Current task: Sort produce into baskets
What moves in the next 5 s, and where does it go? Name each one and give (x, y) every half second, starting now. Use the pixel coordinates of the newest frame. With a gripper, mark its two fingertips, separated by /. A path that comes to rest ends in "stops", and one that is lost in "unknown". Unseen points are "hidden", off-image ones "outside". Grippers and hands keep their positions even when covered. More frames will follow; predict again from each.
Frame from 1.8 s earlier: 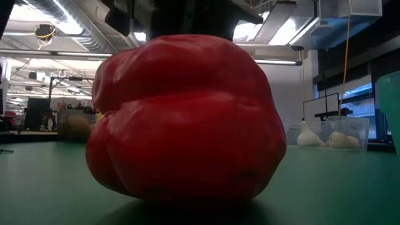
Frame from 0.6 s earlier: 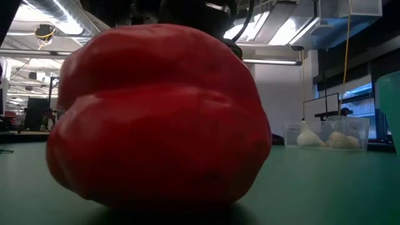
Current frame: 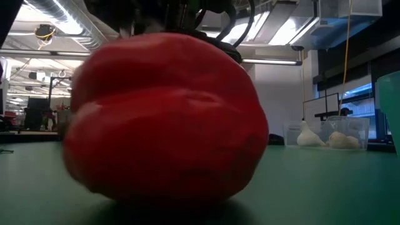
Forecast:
red bell pepper: (166, 118) (205, 77) (193, 67) (174, 80) (175, 88) (176, 96) (177, 104) (178, 109) stops
left gripper: (166, 122)/(181, 112) (194, 84)/(209, 75) (185, 67)/(197, 61) (170, 72)/(178, 69) (171, 79)/(178, 77) (172, 88)/(179, 85) (173, 97)/(179, 93) (171, 100)/(180, 97) (170, 94)/(185, 89) (189, 74)/(207, 63) (209, 55)/(230, 37)

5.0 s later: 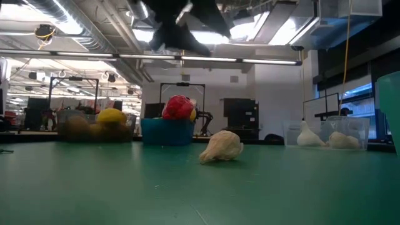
garlic bulb: (223, 147) (223, 147) (223, 147) (223, 147) (226, 130) (235, 70) hidden hidden hidden hidden hidden
left gripper: (209, 55)/(230, 37) (211, 109)/(238, 94) (198, 156)/(228, 148) (201, 159)/(221, 155) (208, 143)/(220, 142) (224, 76)/(233, 75) outside outside outside outside outside

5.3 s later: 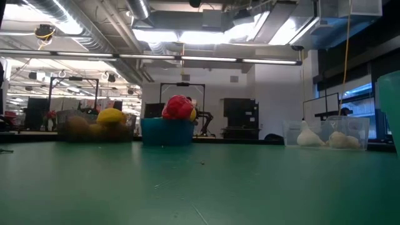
garlic bulb: hidden hidden hidden hidden hidden (318, 113) (321, 125) (324, 137) stops
left gripper: outside outside outside outside outside (194, 16)/(200, 0) outside outside outside outside (115, 33)/(109, 13)
right gripper: outside outside outside outside outside (306, 112)/(325, 116) (315, 66)/(331, 63) (323, 20)/(336, 11) (319, 27)/(330, 13) (313, 47)/(321, 28) (306, 67)/(312, 44)

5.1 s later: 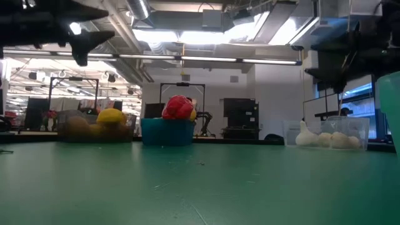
left gripper: (115, 33)/(109, 13) (116, 44)/(110, 25) (116, 55)/(111, 38) (112, 76)/(110, 60) (111, 84)/(109, 69) stops
right gripper: (304, 71)/(311, 47) (305, 76)/(315, 53) (306, 81)/(320, 59) (308, 88)/(323, 68) (309, 91)/(324, 71) stops

